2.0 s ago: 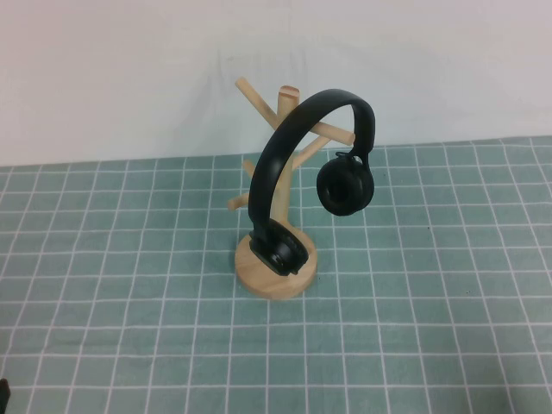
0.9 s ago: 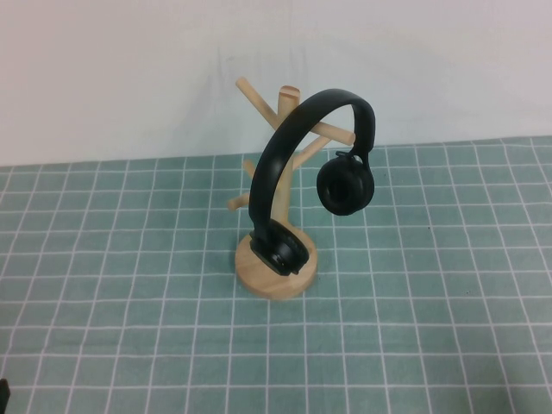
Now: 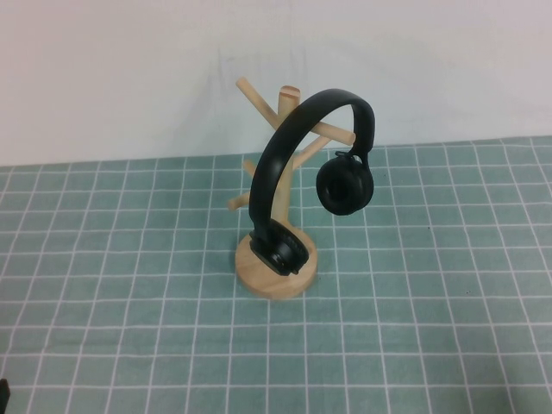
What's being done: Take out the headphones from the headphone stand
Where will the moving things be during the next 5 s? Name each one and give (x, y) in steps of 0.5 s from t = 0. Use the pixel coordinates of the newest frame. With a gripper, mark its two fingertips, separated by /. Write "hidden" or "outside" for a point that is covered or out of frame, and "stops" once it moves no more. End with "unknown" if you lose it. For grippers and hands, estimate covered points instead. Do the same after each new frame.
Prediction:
black headphones: (311, 182) (311, 182) (311, 182) (311, 182) (311, 182) (311, 182) (311, 182) (311, 182) (312, 180) (310, 186) (311, 164)
robot's right gripper: outside outside outside outside (547, 253)/(547, 253) (347, 235)/(348, 235) (284, 170)/(306, 182) (271, 158)/(293, 173) (262, 157)/(284, 171) (264, 155)/(268, 157) (264, 115)/(268, 117)

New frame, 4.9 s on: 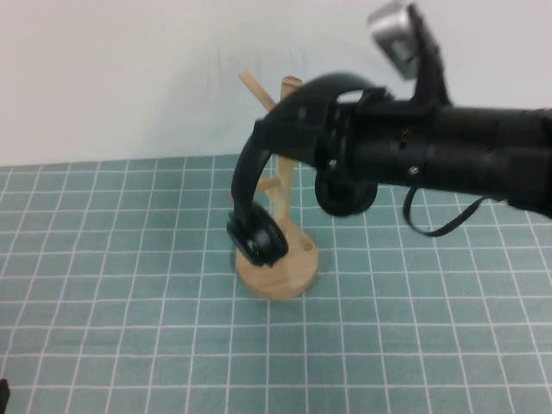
black headphones: (304, 169) (336, 145) (446, 210) (519, 281) (490, 291) (479, 294) (477, 310) stops
robot's right gripper: (261, 130)/(265, 133) (287, 116)/(292, 118) (337, 245)/(342, 245) (477, 240)/(482, 241) (429, 246)/(433, 247) (411, 255)/(416, 258) (419, 266)/(433, 270) (512, 258)/(513, 258) outside outside outside

